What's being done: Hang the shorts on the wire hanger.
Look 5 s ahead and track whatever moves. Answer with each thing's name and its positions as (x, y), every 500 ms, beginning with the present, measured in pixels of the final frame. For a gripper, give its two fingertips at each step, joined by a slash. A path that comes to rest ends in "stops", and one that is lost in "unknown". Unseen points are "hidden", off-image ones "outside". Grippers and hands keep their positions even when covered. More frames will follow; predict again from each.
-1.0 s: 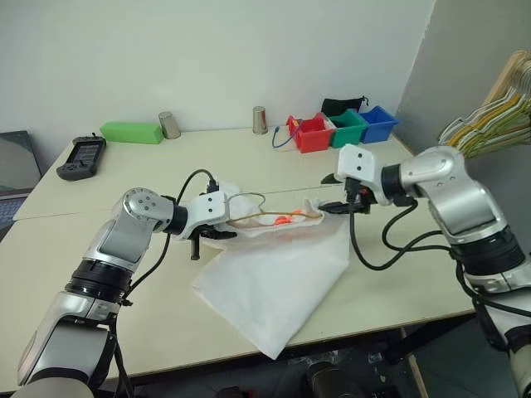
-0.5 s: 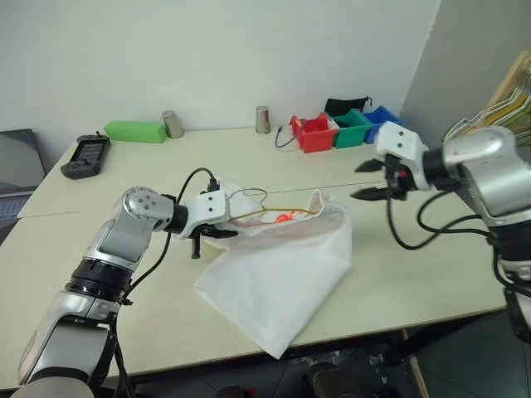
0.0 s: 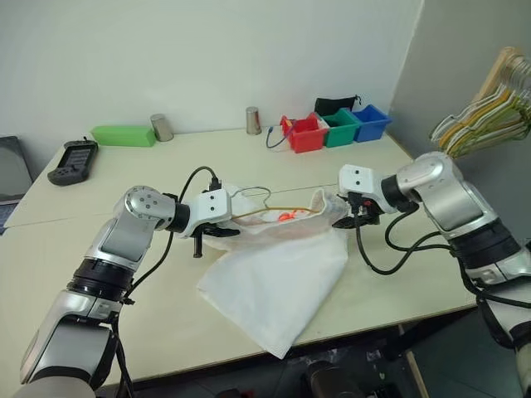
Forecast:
white shorts with orange drawstring: (275, 262) (275, 261) (274, 261) (277, 261) (285, 260) (292, 259) (341, 255) (415, 247) (481, 237) (499, 238) (511, 239)
yellow wire hanger: (266, 211) (265, 211) (264, 210) (274, 206) (302, 197) (330, 189) hidden hidden hidden hidden hidden
left gripper: (241, 232)/(239, 226) (240, 234)/(238, 226) (240, 233)/(238, 225) (246, 226)/(242, 215) (259, 216)/(250, 195) (273, 205)/(257, 176) (329, 207)/(313, 172) (391, 208)/(374, 168) (453, 196)/(431, 153) (447, 179)/(421, 139) (441, 166)/(413, 127)
right gripper: (331, 226)/(331, 196) (319, 226)/(318, 201) (314, 221)/(313, 211) (318, 222)/(318, 215) (337, 231)/(338, 225) (355, 241)/(357, 235) outside outside outside outside outside

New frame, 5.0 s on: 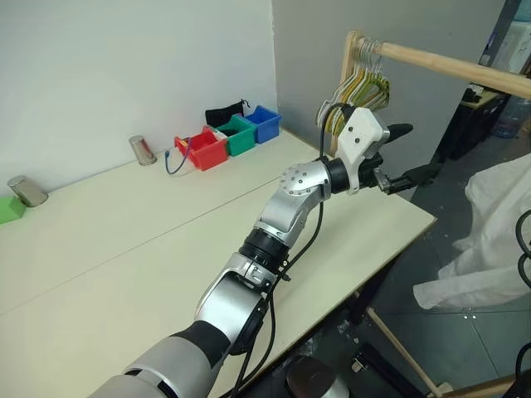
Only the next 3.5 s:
white shorts with orange drawstring: (511, 239) (508, 242) (516, 261) (507, 257) (503, 269) (508, 340) hidden hidden
left gripper: (441, 166)/(413, 127) (438, 165)/(411, 127) (436, 165)/(408, 129) (435, 166)/(409, 128) (412, 165)/(388, 129) (318, 163)/(290, 141) (227, 178)/(184, 177) (218, 207)/(177, 206)
right gripper: outside outside outside outside outside (412, 148)/(458, 141) (319, 162)/(353, 155) (322, 199)/(358, 195)

